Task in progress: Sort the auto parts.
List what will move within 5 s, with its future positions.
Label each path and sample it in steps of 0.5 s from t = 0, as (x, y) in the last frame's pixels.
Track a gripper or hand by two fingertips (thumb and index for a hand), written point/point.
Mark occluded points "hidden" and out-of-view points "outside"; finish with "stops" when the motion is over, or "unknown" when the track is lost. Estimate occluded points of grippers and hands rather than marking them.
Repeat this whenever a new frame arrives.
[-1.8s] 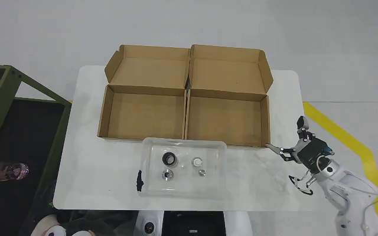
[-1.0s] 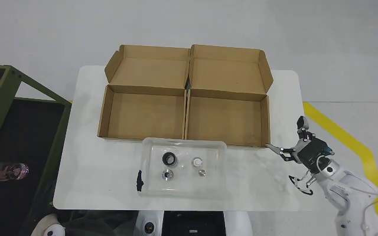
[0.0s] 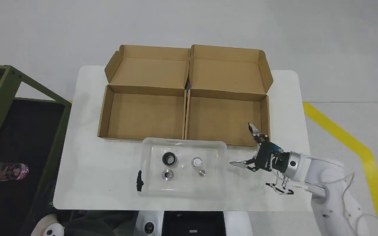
small white bottle: (197, 162) (197, 162) (197, 162) (197, 162) (197, 162) (197, 162) (193, 162) (196, 148) (202, 130) (204, 121) (205, 113)
robot's right gripper: (230, 165)/(245, 125) (212, 178)/(219, 135) (200, 188)/(201, 145) (194, 191)/(192, 149) (192, 179)/(193, 150) (191, 169)/(191, 157) (186, 171)/(185, 158) (189, 157)/(190, 142) (196, 138)/(199, 124) (199, 119)/(202, 106) (198, 112)/(201, 101)

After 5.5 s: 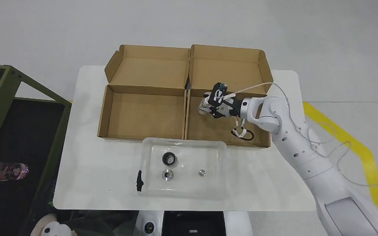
small metal-capped cylindrical part: (202, 173) (202, 173) (202, 173) (202, 173) (202, 173) (202, 173) (202, 173) (202, 173) (202, 173) (199, 171) (195, 164)
robot's right gripper: (200, 108)/(204, 99) (199, 108)/(202, 99) (196, 113)/(204, 92) (201, 121)/(208, 93) (197, 156)/(199, 124) (196, 180)/(194, 151) (198, 188)/(194, 157) (201, 187)/(198, 158) (201, 180)/(200, 163) (195, 178)/(194, 172) (185, 173)/(184, 167)

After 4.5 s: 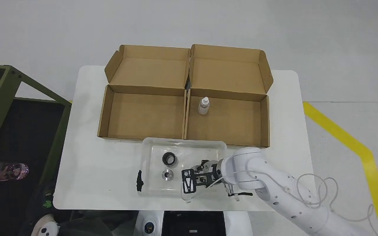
small metal-capped cylindrical part: (199, 171) (195, 164) (195, 154) (211, 134) (219, 122) (221, 116) hidden hidden hidden hidden (210, 122)
robot's right gripper: (195, 178)/(194, 172) (185, 173)/(184, 167) (191, 158)/(191, 152) (208, 136)/(210, 129) (213, 125)/(215, 119) (215, 116)/(217, 111) (216, 115)/(218, 110) (218, 113)/(219, 109) (214, 115)/(217, 108) (213, 116)/(218, 103) (209, 126)/(214, 110)

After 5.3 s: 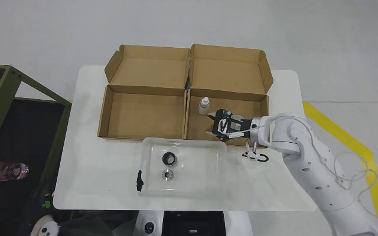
black ring bearing: (169, 159) (169, 159) (169, 159) (169, 159) (169, 159) (169, 159) (169, 159) (167, 158) (164, 157) (164, 152) (168, 137)
robot's right gripper: (205, 134)/(209, 116) (189, 153)/(190, 133) (176, 167)/(176, 146) (170, 170)/(170, 149) (169, 171)/(168, 147) (167, 170)/(167, 146) (167, 169)/(167, 146) (166, 167)/(166, 151) (163, 169)/(162, 153) (161, 163)/(161, 146) (166, 145)/(167, 127)

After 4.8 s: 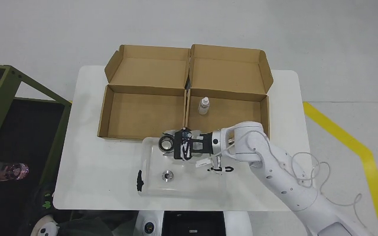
black ring bearing: (167, 143) (169, 126) (168, 112) (166, 104) (167, 106) (168, 107) hidden (170, 107) stops
human hand: outside outside outside (0, 229)/(25, 221) (4, 222)/(31, 215) (8, 219)/(36, 212) (4, 226)/(28, 218) outside outside outside outside
robot's right gripper: (164, 154)/(165, 136) (165, 136)/(167, 119) (164, 122)/(167, 106) (162, 114)/(167, 99) (163, 113)/(167, 99) (164, 114)/(168, 101) (162, 116)/(169, 95) (154, 127)/(159, 97) (158, 150)/(160, 114) (165, 170)/(165, 135) (164, 183)/(161, 150)

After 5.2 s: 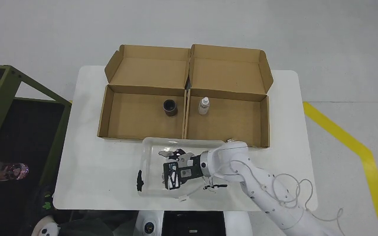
silver metal bushing: (168, 176) (168, 176) (167, 175) (167, 175) (164, 173) (164, 166) (167, 149) (170, 132) (168, 121) (166, 118) (165, 120)
robot's right gripper: (165, 184)/(162, 152) (167, 185)/(164, 157) (167, 186)/(164, 161) (164, 181)/(163, 170) (161, 179)/(160, 168) (161, 173)/(160, 160) (163, 157)/(164, 144) (164, 139)/(166, 126) (163, 124)/(165, 112) (160, 124)/(162, 113) (158, 127)/(160, 117)

